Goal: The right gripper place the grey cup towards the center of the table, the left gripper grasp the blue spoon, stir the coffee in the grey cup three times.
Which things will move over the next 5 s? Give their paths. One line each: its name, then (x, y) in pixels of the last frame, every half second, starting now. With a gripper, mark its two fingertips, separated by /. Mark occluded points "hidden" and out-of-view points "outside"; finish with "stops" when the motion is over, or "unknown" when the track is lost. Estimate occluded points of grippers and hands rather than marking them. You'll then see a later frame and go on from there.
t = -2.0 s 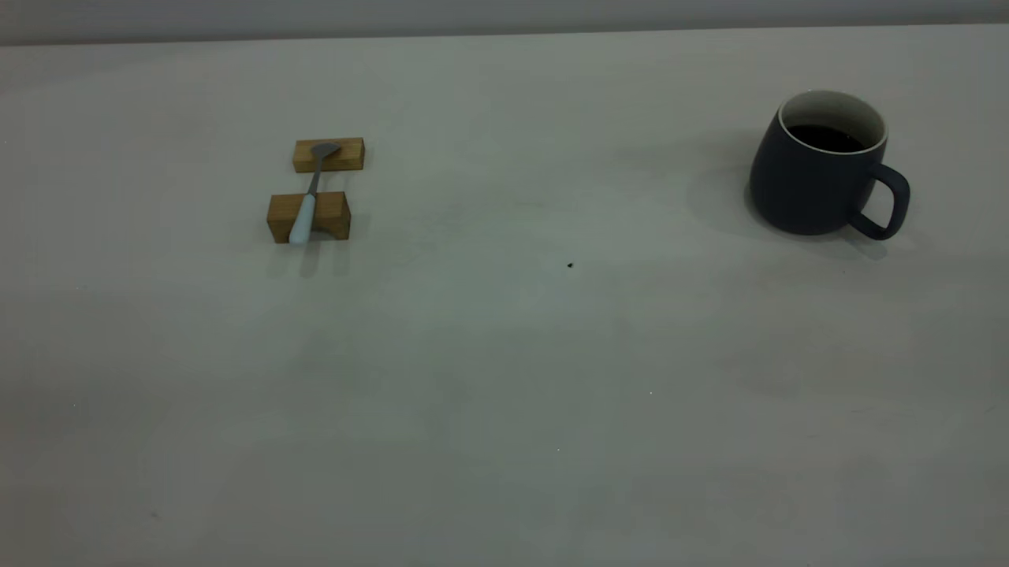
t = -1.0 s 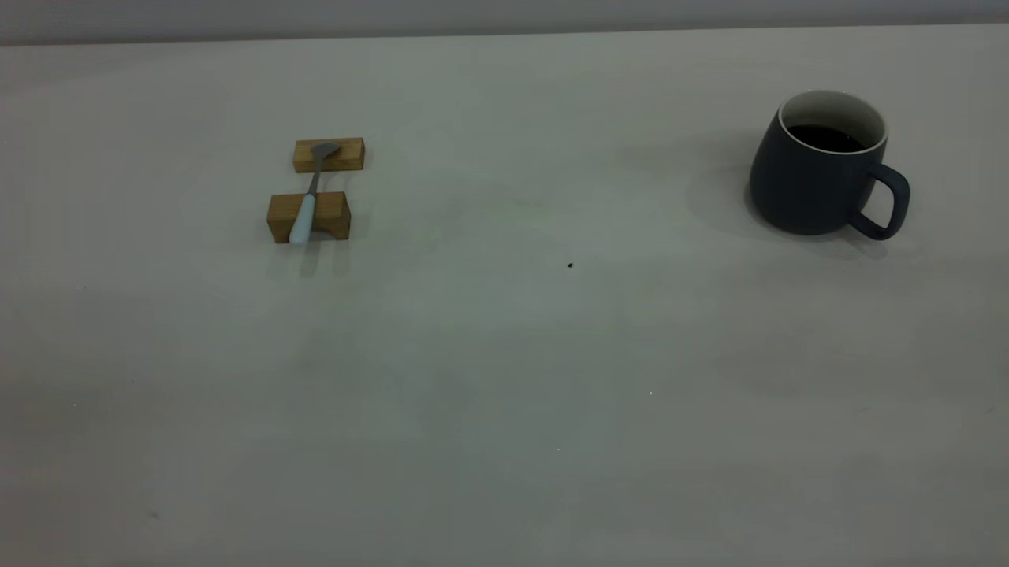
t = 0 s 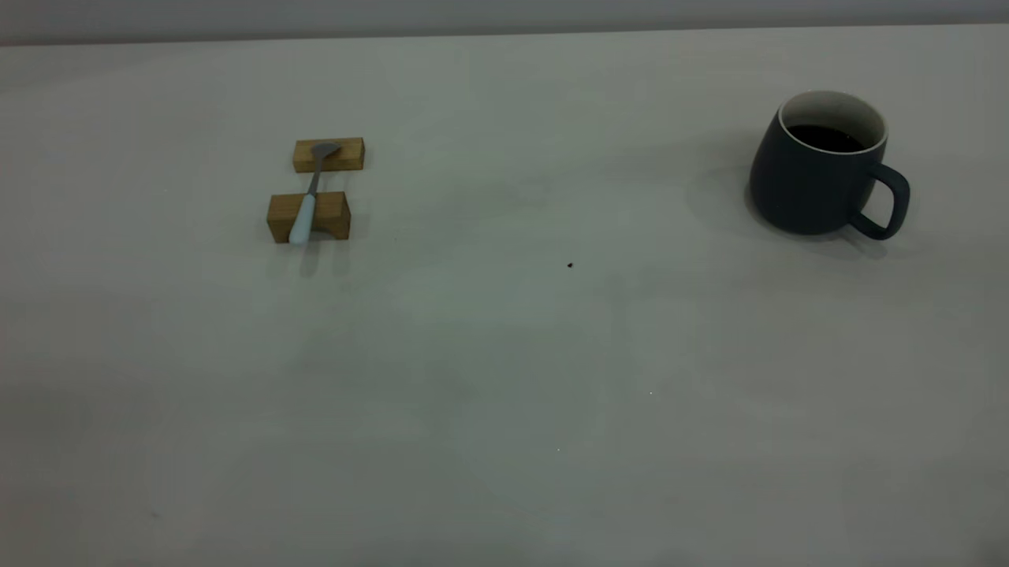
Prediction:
dark grey coffee cup: (825, 164) (825, 164) (825, 164) (825, 164) (825, 164) (823, 161) (784, 160) (638, 182) (574, 170) (569, 180) (564, 180)
robot's right gripper: outside outside (892, 154)/(973, 135) (885, 208)/(939, 166) (865, 207)/(913, 163) (876, 207)/(909, 182) (856, 189)/(867, 180) (685, 197)/(696, 186) (615, 188)/(625, 176) (612, 201)/(623, 190) (591, 215)/(628, 179)

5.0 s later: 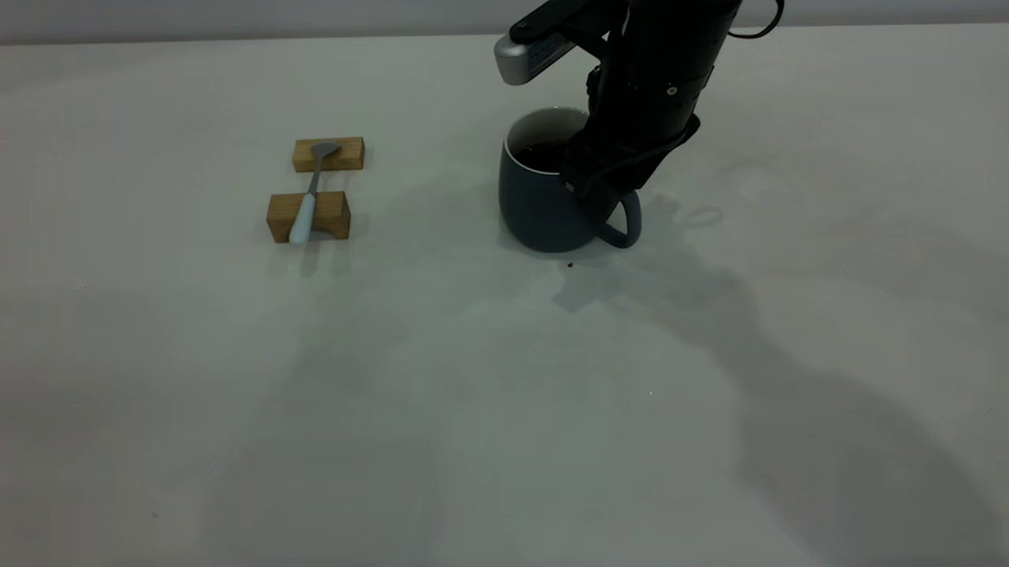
robot's right gripper: (591, 215)/(628, 179) (661, 128)/(709, 81) outside outside outside outside outside outside outside outside outside

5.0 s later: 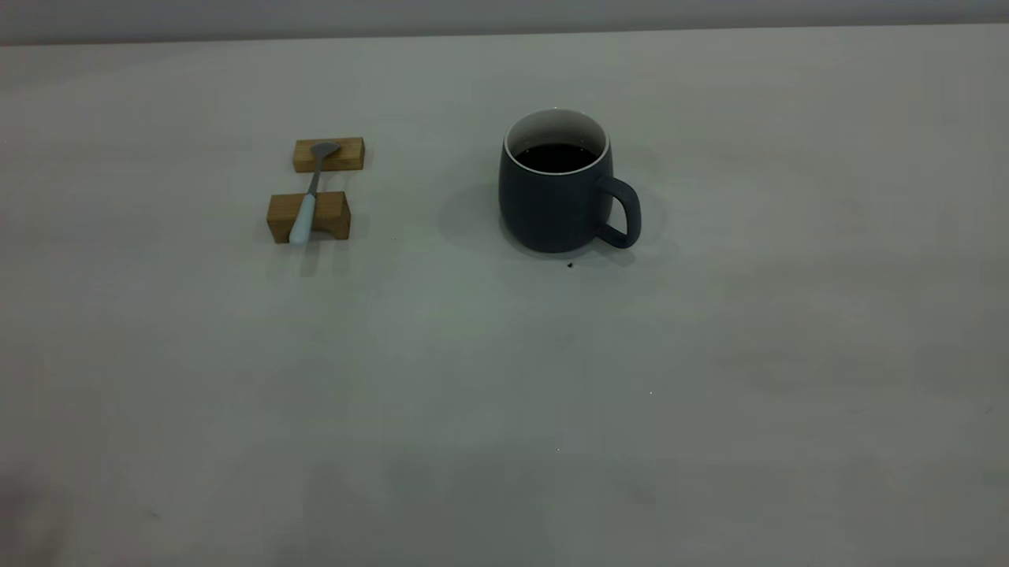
blue-handled spoon: (312, 194) (312, 194) (312, 194) (312, 194) hidden hidden hidden hidden (580, 51) (576, 91) (571, 114)
robot's left gripper: outside outside (201, 132)/(282, 132) (262, 223)/(337, 224) (292, 238)/(336, 237) (303, 158)/(323, 156) (373, 1)/outside outside (613, 7)/outside (598, 51)/(599, 36) (610, 88)/(613, 73)

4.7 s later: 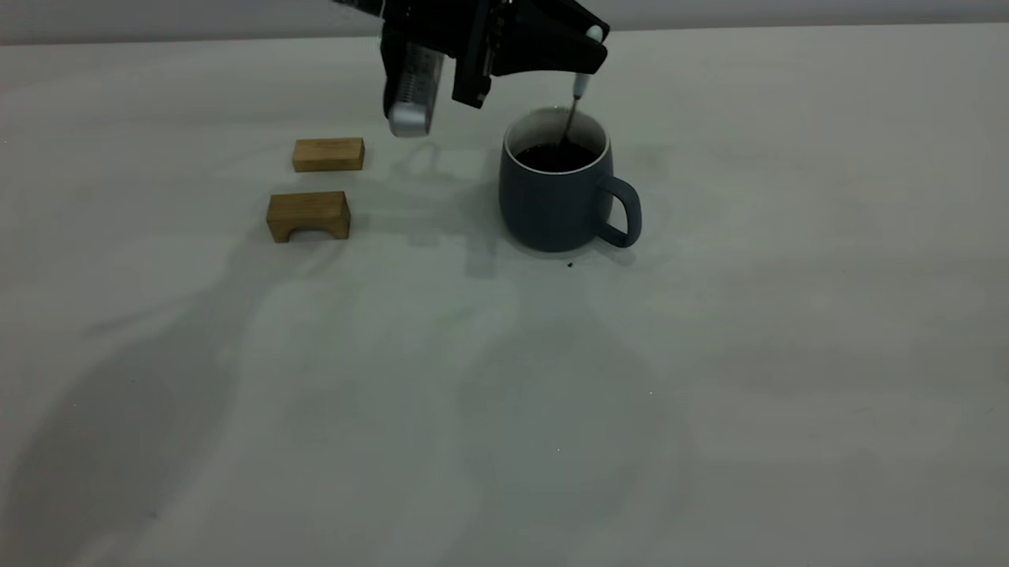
blue-handled spoon: (574, 109) (569, 118) (565, 128) (560, 130) (552, 117) (540, 149) (544, 143) (568, 155) (575, 165) stops
robot's left gripper: (604, 66)/(606, 49) (592, 111)/(594, 97) (593, 68)/(597, 51) (572, 101)/(578, 86) (588, 67)/(593, 50) (552, 121)/(557, 107) (570, 98)/(576, 81) (579, 123)/(586, 106) (574, 155)/(600, 105) outside outside

